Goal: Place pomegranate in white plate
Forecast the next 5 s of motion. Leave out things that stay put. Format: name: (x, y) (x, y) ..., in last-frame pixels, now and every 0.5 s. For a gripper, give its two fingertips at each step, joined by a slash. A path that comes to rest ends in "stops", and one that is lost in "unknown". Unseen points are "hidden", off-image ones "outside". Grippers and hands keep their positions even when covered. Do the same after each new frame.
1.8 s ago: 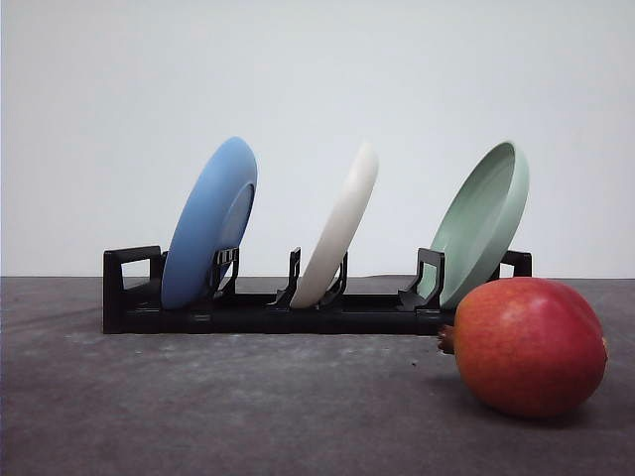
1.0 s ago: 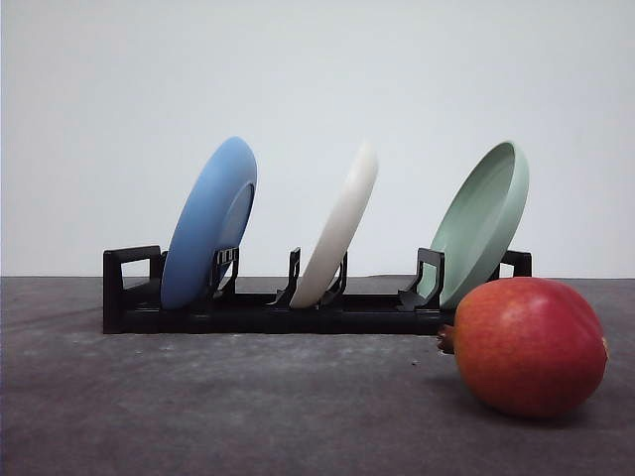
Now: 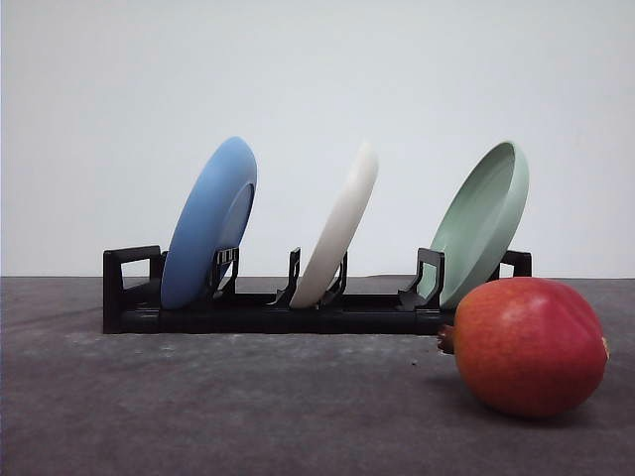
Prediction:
white plate: (335, 225) (335, 225) (335, 225) (335, 225) (335, 225) (335, 225) (329, 193) (322, 160) (302, 111) (257, 86) (193, 180)
robot's left gripper: outside (63, 62)/(74, 52) (162, 17)/outside (292, 95)/(321, 88) (361, 165)/(399, 162) (373, 199)/(393, 199) (372, 203)/(373, 203) (367, 151)/(368, 151) (353, 41)/(354, 40) (269, 2)/(270, 2) (171, 175)/(171, 176)
robot's right gripper: outside (633, 58)/outside (619, 44)/outside stops

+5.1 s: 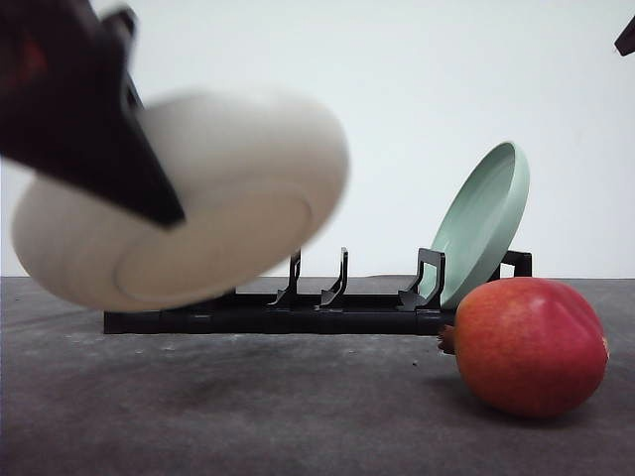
white plate: (181, 198) (238, 286) (270, 346) (266, 361) (264, 370) (262, 378) stops
red pomegranate: (529, 347) (529, 347) (529, 347) (529, 347) (529, 347) (529, 347) (529, 347) (529, 347) (530, 348) (531, 348) (555, 345)
robot's left gripper: (179, 212)/(179, 213) (238, 352)/(237, 357) (242, 342)/(229, 392) (257, 293)/(243, 348) (170, 144)/(191, 132) (41, 55)/(75, 35) outside/(10, 125) outside/(14, 119) stops
robot's right gripper: (620, 44)/outside (620, 44)/outside (620, 44)/outside (620, 45)/outside (620, 44)/outside (619, 47)/outside (622, 69)/outside (552, 169)/(613, 197) (469, 281)/(546, 295) (466, 347)/(542, 353) (497, 374)/(561, 375)

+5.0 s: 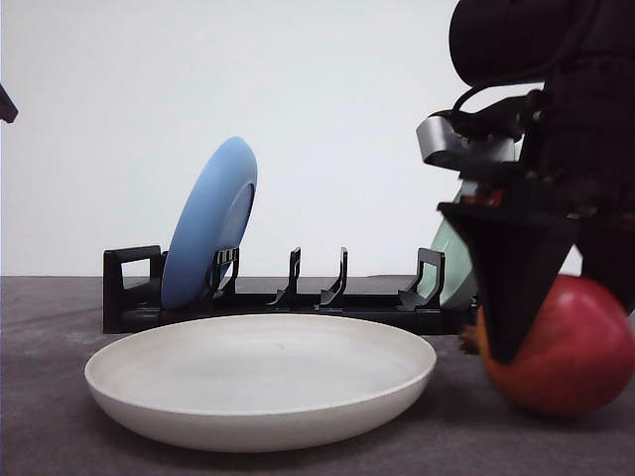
red pomegranate: (555, 345) (380, 258) (290, 300) (278, 328) (280, 332) (278, 332) (274, 332) (271, 331) stops
robot's left gripper: outside/(14, 119) outside/(14, 119) outside/(14, 119) outside/(14, 119) outside/(14, 119) outside/(14, 119) outside/(14, 119) outside outside outside outside
robot's right gripper: (497, 374)/(561, 375) (330, 238)/(386, 256) (216, 316)/(281, 325) (205, 346)/(290, 353) (191, 231)/(267, 252) (371, 178)/(430, 211) (511, 213)/(576, 241) (539, 220)/(542, 221) (535, 211)/(538, 212) stops

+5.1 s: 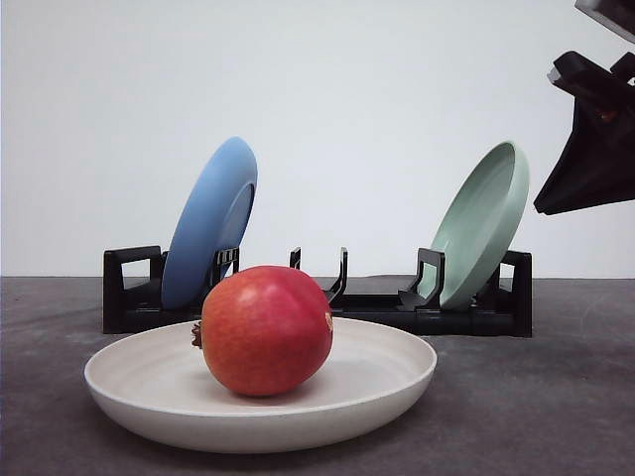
robot's right gripper: (534, 209)/(537, 210) (534, 208)/(536, 209) outside outside outside stops

